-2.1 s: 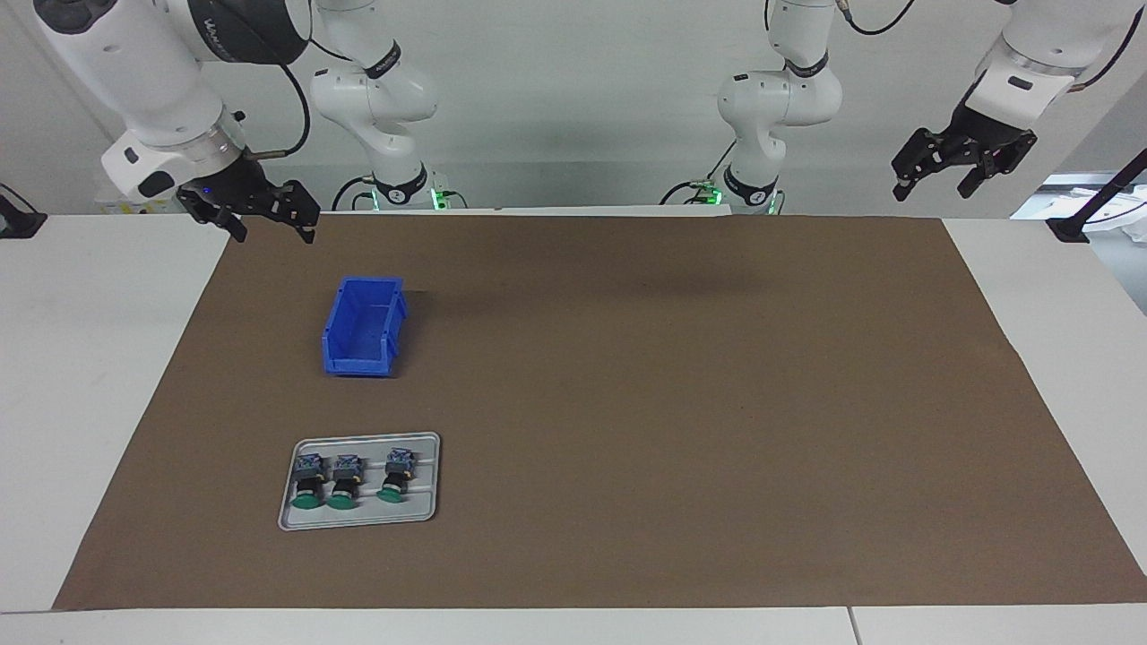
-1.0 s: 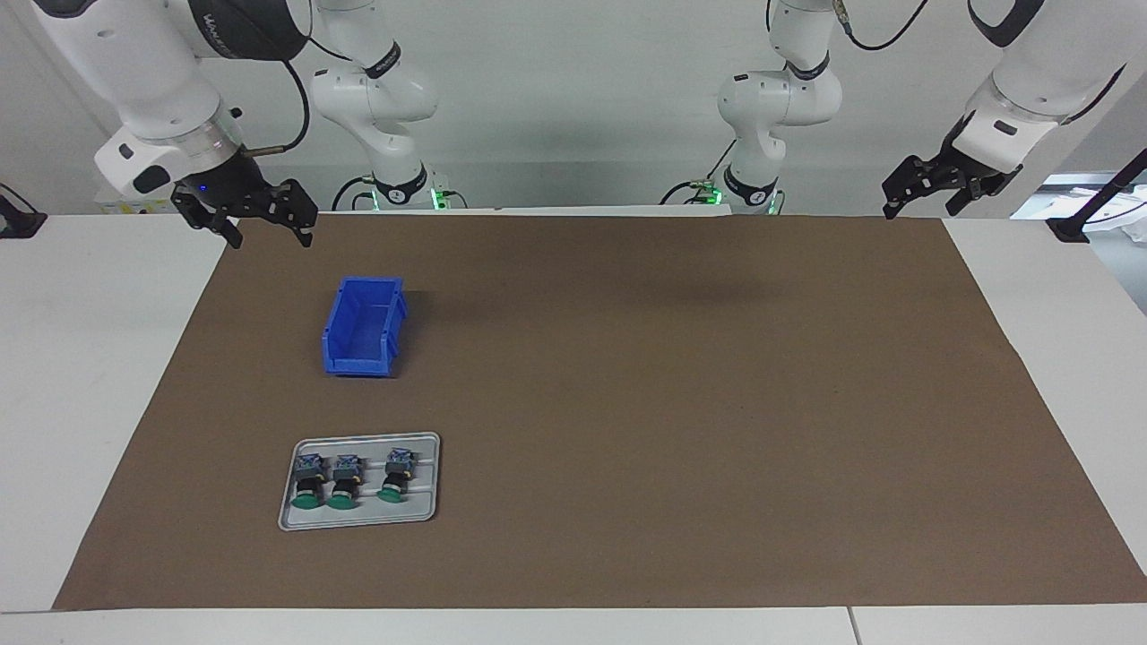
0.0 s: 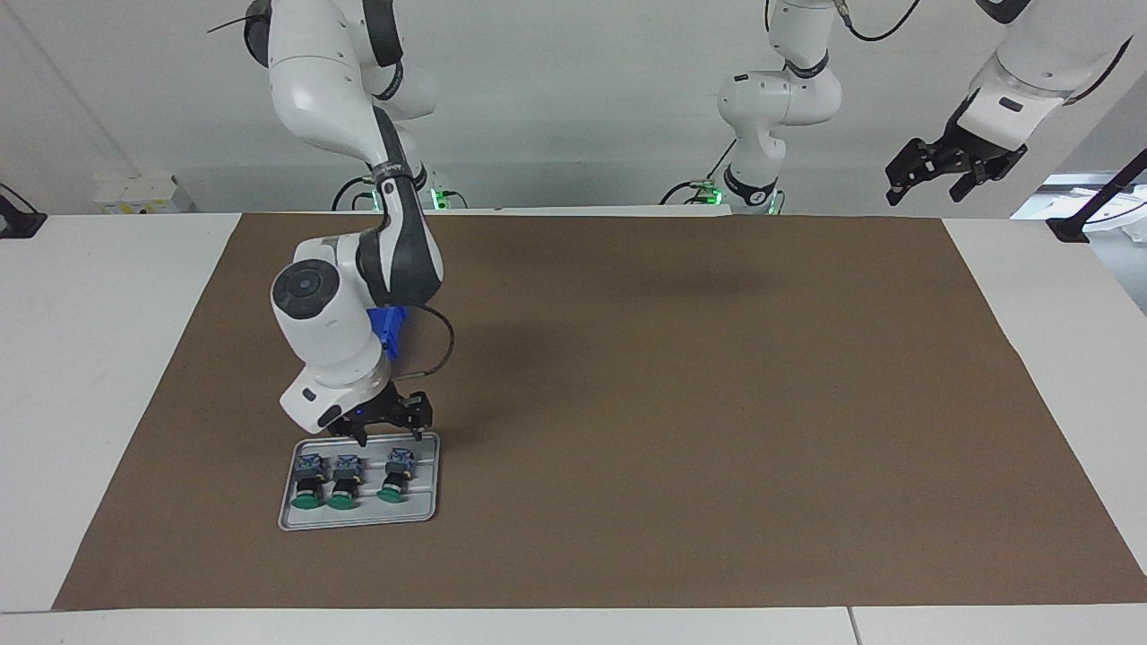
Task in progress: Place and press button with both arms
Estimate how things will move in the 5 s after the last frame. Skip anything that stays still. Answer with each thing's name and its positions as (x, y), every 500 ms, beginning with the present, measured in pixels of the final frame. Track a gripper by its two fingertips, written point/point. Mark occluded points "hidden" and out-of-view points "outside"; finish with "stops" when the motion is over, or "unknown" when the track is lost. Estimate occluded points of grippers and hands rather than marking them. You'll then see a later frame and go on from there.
green push button: (396, 475) (396, 475) (394, 469) (411, 431) (486, 365) (580, 328) (628, 344) stops
robot's left gripper: (895, 199)/(954, 195) (893, 200)/(951, 196) (891, 200)/(950, 196) (891, 199)/(950, 195) (891, 199)/(950, 195) (890, 199)/(949, 195) (890, 199)/(949, 195) (889, 201)/(947, 196) (887, 199)/(945, 195) (885, 204)/(939, 193) (820, 228)/(866, 205)
robot's right gripper: (367, 441)/(417, 436) (376, 462)/(423, 457) (387, 463)/(414, 461) (388, 429)/(413, 428) (496, 343)/(519, 350) (595, 312)/(609, 327) (640, 336)/(647, 353) (642, 338)/(650, 354) (637, 333)/(650, 360) (583, 304)/(603, 346) (438, 280)/(473, 319)

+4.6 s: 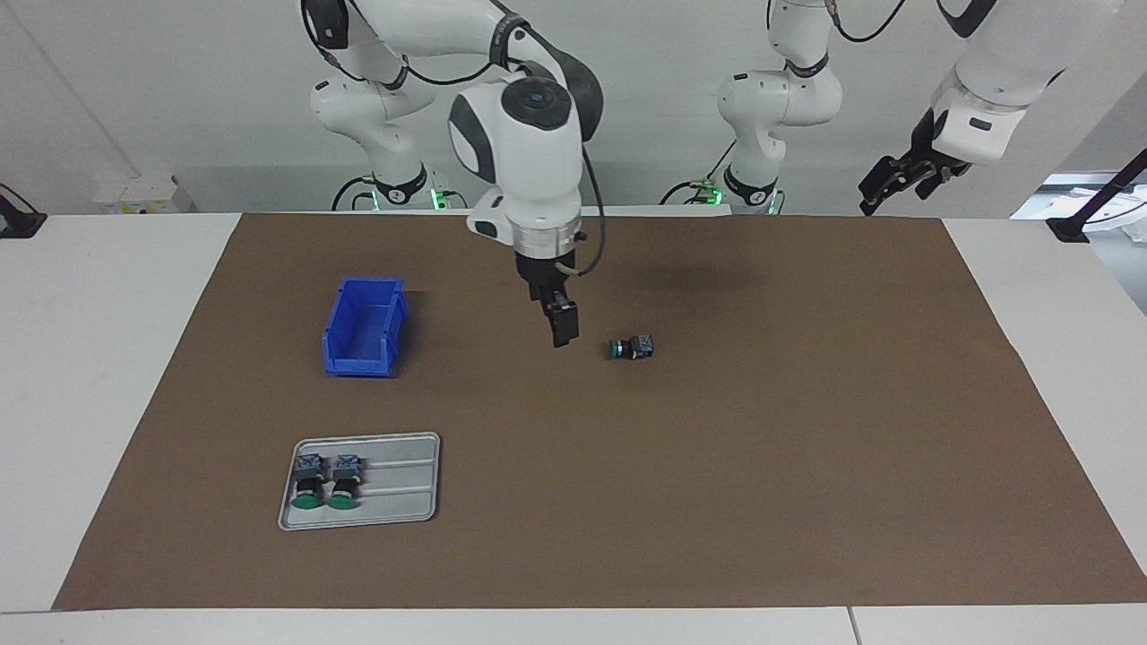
green push button: (631, 348) (631, 348) (631, 348) (631, 348) (631, 348) (631, 348) (631, 348) (631, 348) (634, 351) (651, 354) (667, 354)
robot's left gripper: (870, 209)/(922, 194) (800, 238)/(842, 212) (723, 267)/(754, 237) (671, 306)/(689, 269) (646, 335)/(653, 296) (636, 353)/(634, 313) (624, 360)/(621, 321) (621, 358)/(619, 339) (621, 358)/(620, 344) (644, 366)/(641, 352) (658, 365)/(655, 351)
robot's right gripper: (541, 300)/(563, 342) (398, 262)/(439, 297) (302, 227)/(366, 238) (252, 219)/(316, 224) (245, 218)/(310, 222) stops

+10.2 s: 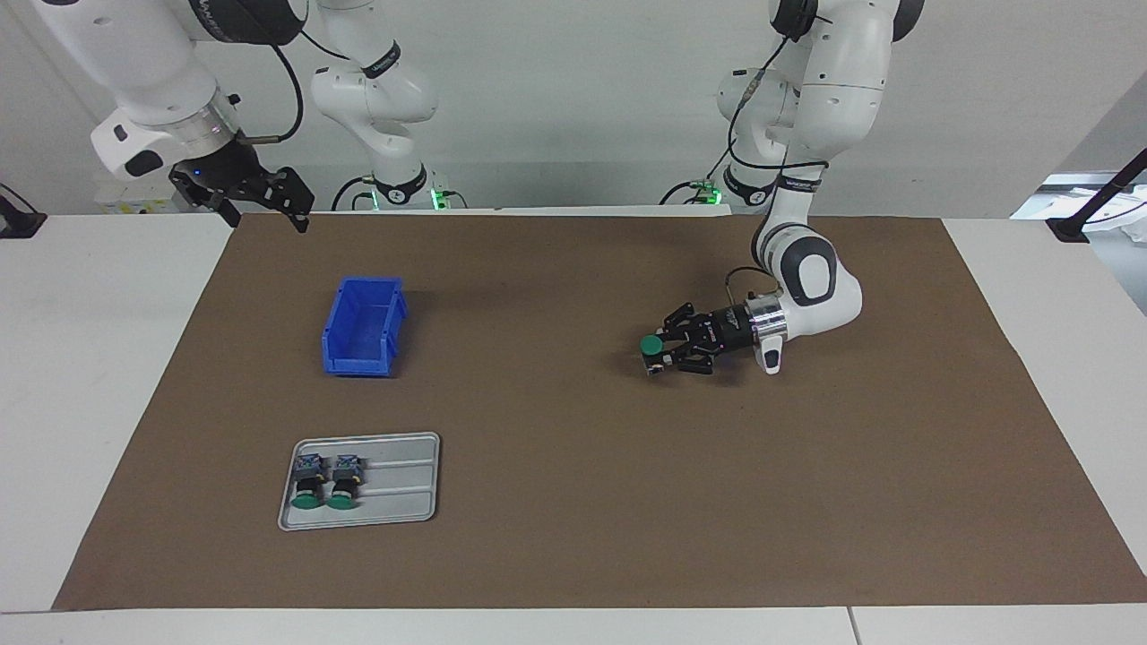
robot's left gripper: (651, 361)/(647, 346) (646, 363)/(641, 348) (642, 364)/(638, 350) (643, 364)/(638, 350) (643, 365)/(639, 351) (643, 365)/(639, 351) (644, 366)/(640, 351) (656, 377)/(644, 339) (670, 380)/(655, 339) (676, 367)/(666, 327) (698, 357)/(697, 321)

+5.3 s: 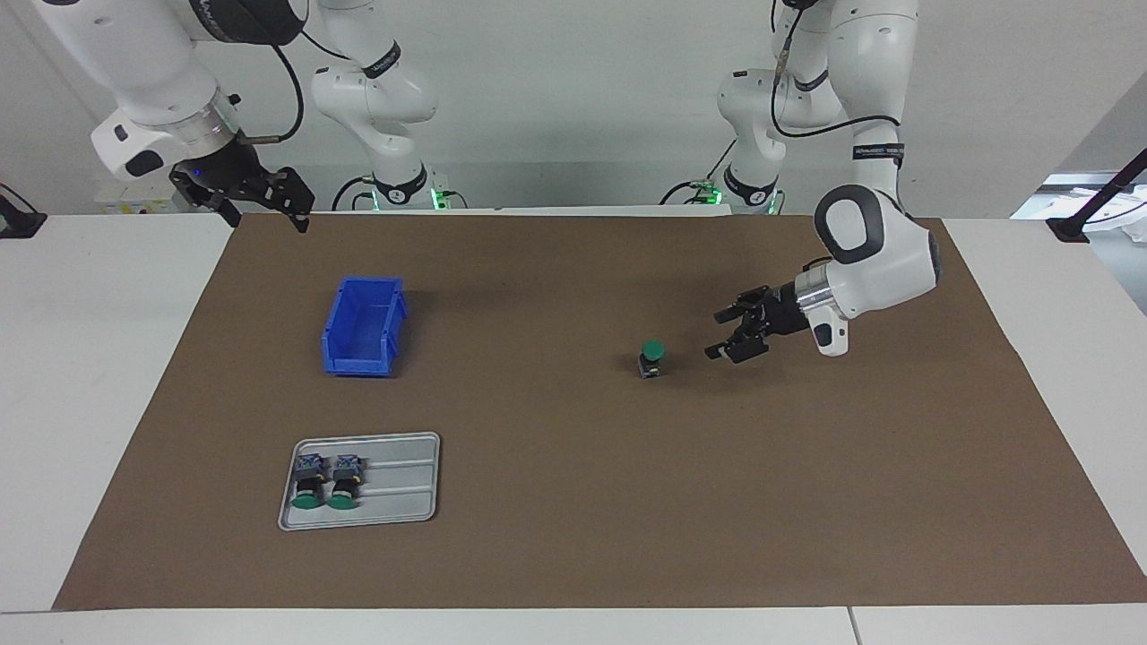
robot's left gripper: (710, 354)/(717, 322) (723, 351)/(745, 325) (716, 339)/(753, 318) (693, 326)/(742, 315) (675, 324)/(697, 321) (658, 339)/(659, 339) (657, 349)/(657, 349) (655, 352)/(656, 352) (653, 355)/(654, 355) (653, 355)/(655, 354) (670, 349)/(687, 345)

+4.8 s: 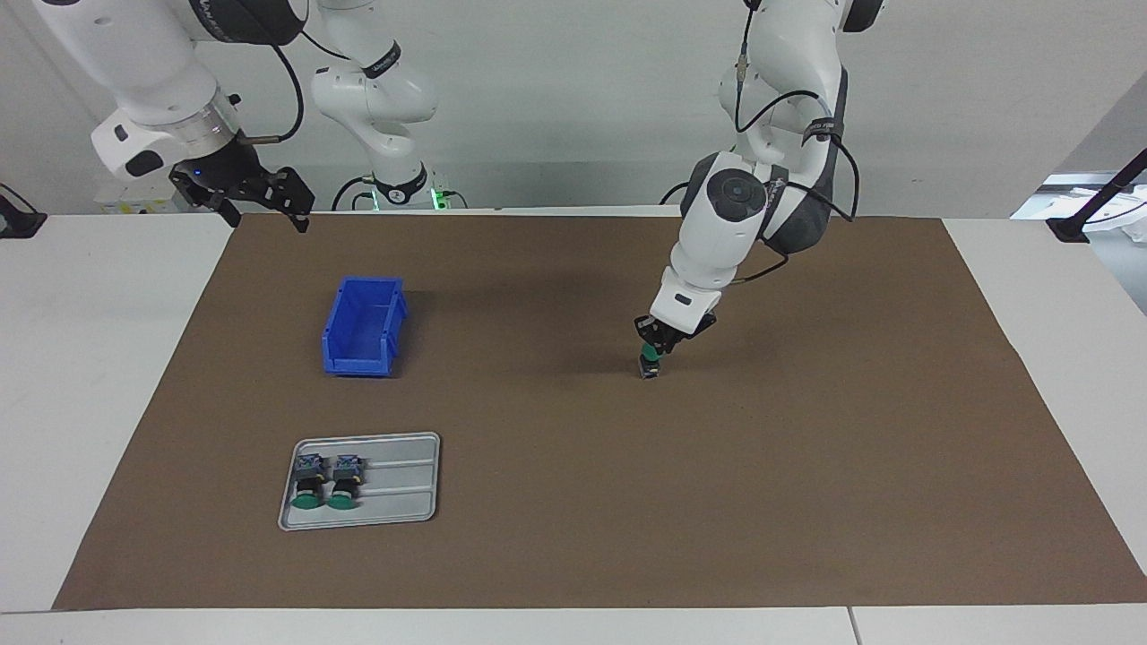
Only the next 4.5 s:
green push button: (651, 358) (651, 358) (651, 358) (651, 358) (651, 358) (651, 358) (651, 358) (651, 358) (591, 352) (496, 348)
robot's left gripper: (659, 351)/(666, 350) (688, 349)/(726, 339) (775, 318)/(823, 308) (847, 285)/(899, 277) (872, 247)/(927, 238) stops
robot's right gripper: (239, 221)/(302, 226) (239, 221)/(302, 226) (260, 222)/(323, 222) (432, 249)/(494, 239) (602, 300)/(656, 294) (632, 348)/(681, 340) (629, 362)/(670, 354) (640, 360)/(659, 357) (605, 358)/(623, 355) (423, 327)/(443, 325)

